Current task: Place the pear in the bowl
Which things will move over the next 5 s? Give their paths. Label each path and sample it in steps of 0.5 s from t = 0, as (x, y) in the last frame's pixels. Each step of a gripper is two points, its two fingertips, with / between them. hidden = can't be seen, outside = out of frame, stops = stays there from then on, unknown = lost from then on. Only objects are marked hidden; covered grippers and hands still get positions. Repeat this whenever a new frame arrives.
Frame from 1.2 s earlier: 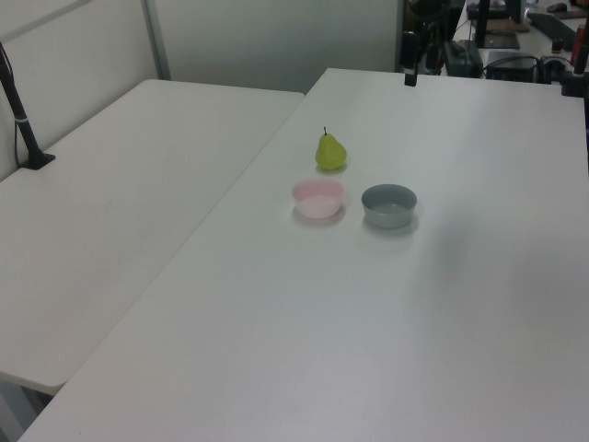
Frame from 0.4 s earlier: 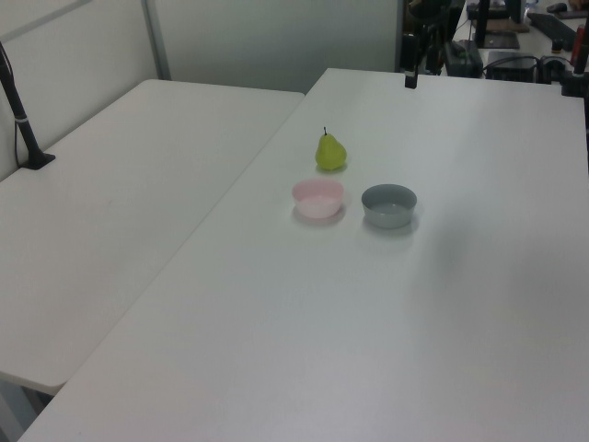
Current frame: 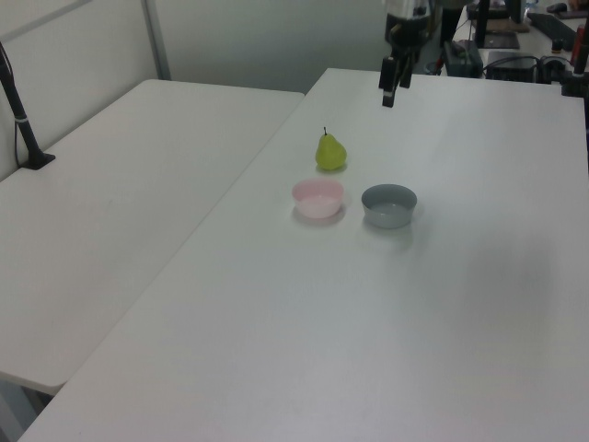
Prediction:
green pear: (330, 153) (330, 153) (330, 153) (330, 153) (330, 150) (330, 136) (338, 130) (330, 157) (327, 169) (321, 180) (323, 193)
gripper: (405, 88)/(389, 105) (382, 114)/(368, 133) (360, 122)/(343, 140) (345, 137)/(328, 154) (338, 146)/(325, 160) (336, 127)/(322, 140) (347, 126)/(334, 140) (338, 152)/(324, 166) (334, 163)/(320, 177) (328, 172)/(315, 187) (330, 169)/(313, 186)

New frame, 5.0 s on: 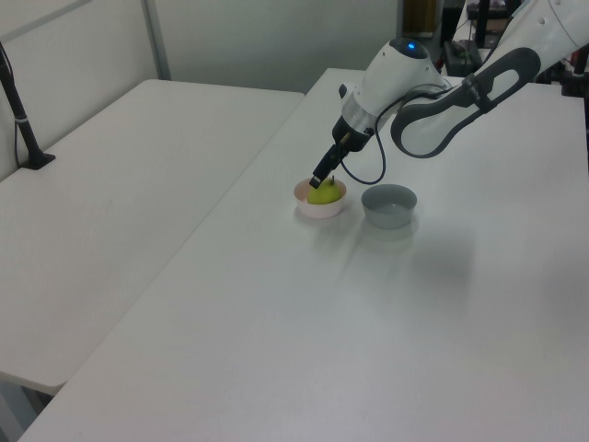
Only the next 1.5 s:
gripper: (329, 169)/(313, 186) (326, 160)/(309, 177) (349, 129)/(331, 147) (402, 105)/(387, 126)

